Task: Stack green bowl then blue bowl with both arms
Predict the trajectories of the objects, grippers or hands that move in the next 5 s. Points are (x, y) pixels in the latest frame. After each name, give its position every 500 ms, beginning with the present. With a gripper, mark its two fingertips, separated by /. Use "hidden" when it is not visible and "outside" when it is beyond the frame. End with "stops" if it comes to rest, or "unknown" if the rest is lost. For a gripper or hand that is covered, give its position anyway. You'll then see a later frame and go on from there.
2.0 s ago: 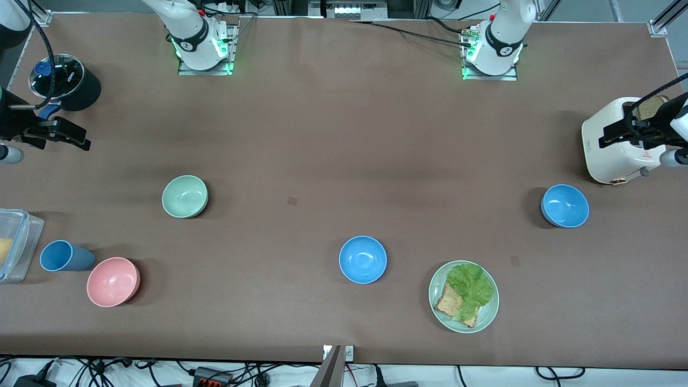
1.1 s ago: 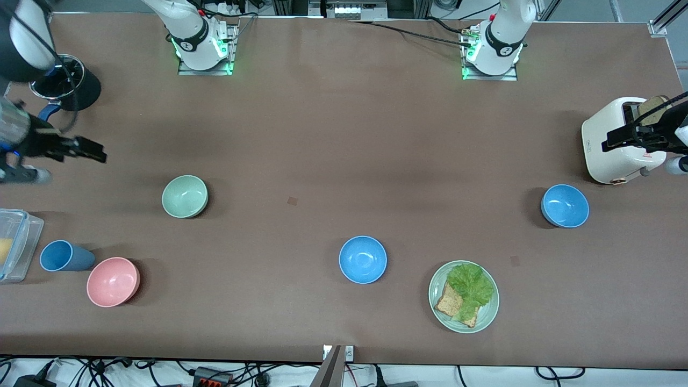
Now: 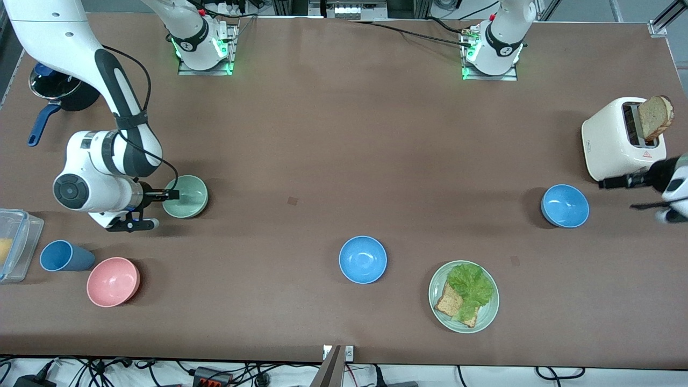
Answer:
green bowl: (185, 197) (188, 197) (242, 187) (317, 164) (333, 155) stops
blue bowl: (564, 205) (564, 205) (564, 205) (564, 205) (567, 198) (572, 179) (578, 161) (541, 144) (451, 139) (401, 142) (367, 146)
robot's left gripper: (601, 184)/(634, 181) (579, 210)/(610, 208) (578, 209)/(607, 209) (573, 207)/(593, 208) (580, 206)/(585, 207) (580, 200)/(582, 200) (594, 174)/(595, 174) (565, 149)/(567, 150) (470, 134)/(471, 134) (418, 136)/(420, 135) (370, 134)/(372, 134)
robot's right gripper: (147, 197)/(174, 196) (166, 196)/(172, 195) (219, 198)/(221, 198) (298, 165)/(299, 165) (310, 157)/(312, 157) (314, 161)/(323, 160) (274, 181)/(306, 181) (184, 199)/(218, 205) (163, 200)/(198, 205) (81, 211)/(121, 212) (24, 187)/(69, 189)

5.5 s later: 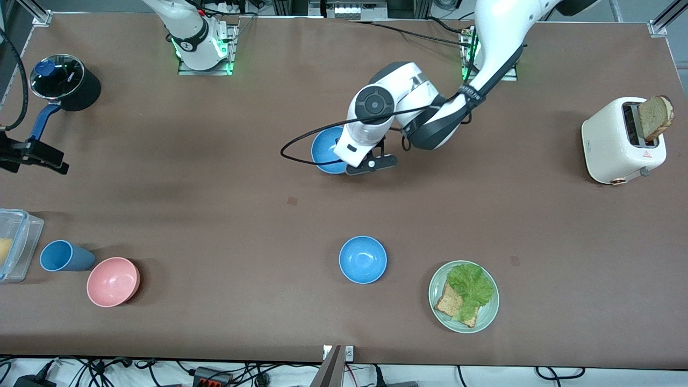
robot's left gripper: (356, 146)/(358, 146) (360, 153)/(362, 153) (356, 148)/(358, 148) (357, 148)/(358, 147) (355, 150)/(362, 149) (366, 154)/(379, 151) (407, 149)/(425, 145) (451, 158)/(478, 154) (504, 173)/(541, 178) (572, 174)/(612, 177) (583, 160)/(625, 161)
robot's right gripper: (20, 168)/(65, 169) (38, 147)/(81, 148) (38, 149)/(81, 150) (40, 146)/(82, 147) (42, 144)/(84, 145) stops

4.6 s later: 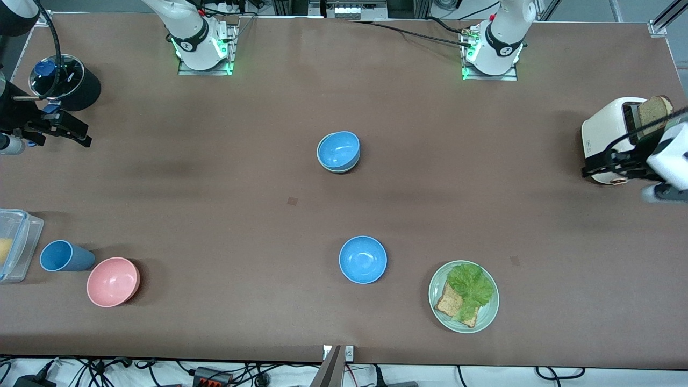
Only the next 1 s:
robot's left gripper: (583, 174)/(624, 175) (582, 160)/(624, 161) (580, 161)/(622, 162)

